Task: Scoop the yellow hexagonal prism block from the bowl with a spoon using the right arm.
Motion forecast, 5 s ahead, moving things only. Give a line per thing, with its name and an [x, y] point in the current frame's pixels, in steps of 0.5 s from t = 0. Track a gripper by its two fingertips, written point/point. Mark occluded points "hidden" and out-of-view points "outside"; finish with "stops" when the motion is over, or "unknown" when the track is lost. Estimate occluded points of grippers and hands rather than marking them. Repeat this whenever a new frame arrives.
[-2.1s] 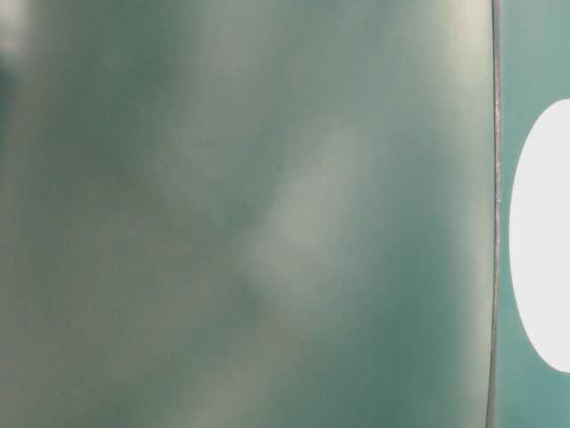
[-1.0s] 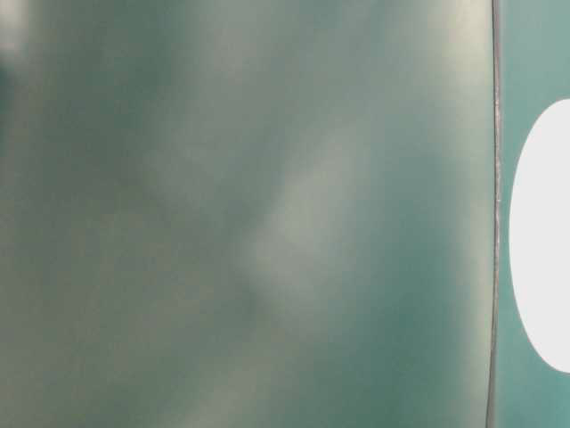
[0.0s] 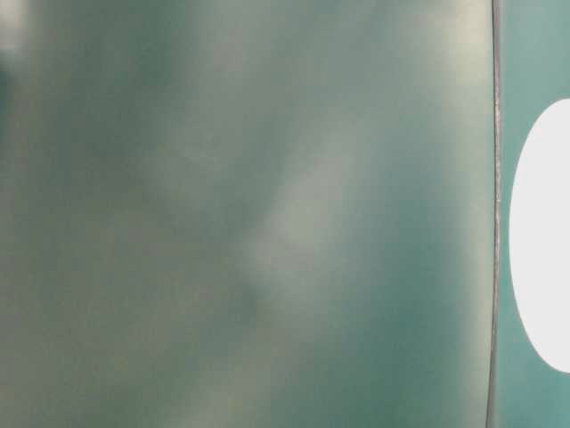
red plastic spoon: hidden hidden hidden hidden hidden hidden hidden hidden hidden [568, 55] [492, 33]

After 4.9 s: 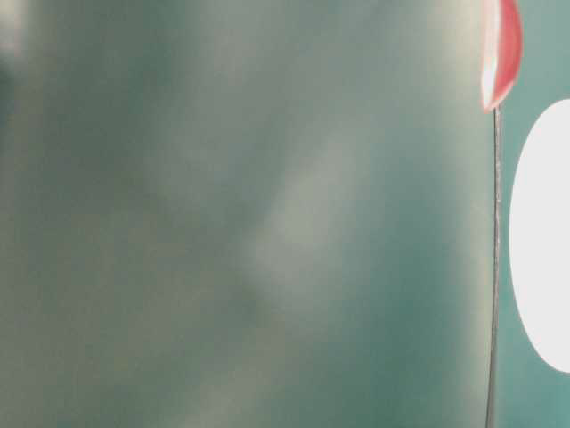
red plastic spoon: [500, 31] [463, 40] [473, 55] [478, 78] [478, 115] [507, 134] [527, 150] [547, 166] [566, 183] [559, 231] [555, 244]
robot's right gripper: outside outside outside/[414, 6] [414, 28]/[417, 35] [418, 69]/[418, 71] [448, 91]/[440, 92] [493, 122]/[480, 119] [527, 140]/[510, 134] [537, 175]/[519, 166] [517, 227]/[504, 211] [512, 236]/[501, 219]

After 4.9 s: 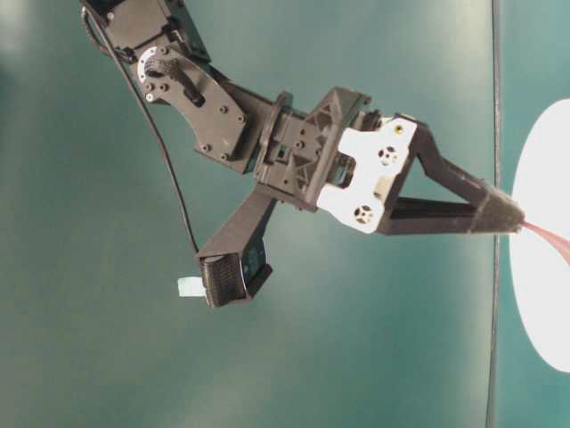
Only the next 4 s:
red plastic spoon: [556, 242] [554, 253] [547, 255] [529, 257] [503, 256] [474, 252] [429, 242] [365, 215] [361, 208]
yellow hexagonal block: hidden hidden hidden [556, 329] [524, 326] [487, 317] [433, 298] [363, 259] [357, 249]
robot's right gripper: [512, 235]/[501, 218] [507, 245]/[497, 227] [492, 239]/[483, 222] [468, 232]/[463, 215] [449, 225]/[448, 209] [416, 216]/[419, 201] [380, 198]/[387, 186] [320, 161]/[335, 155] [318, 149]/[333, 144]

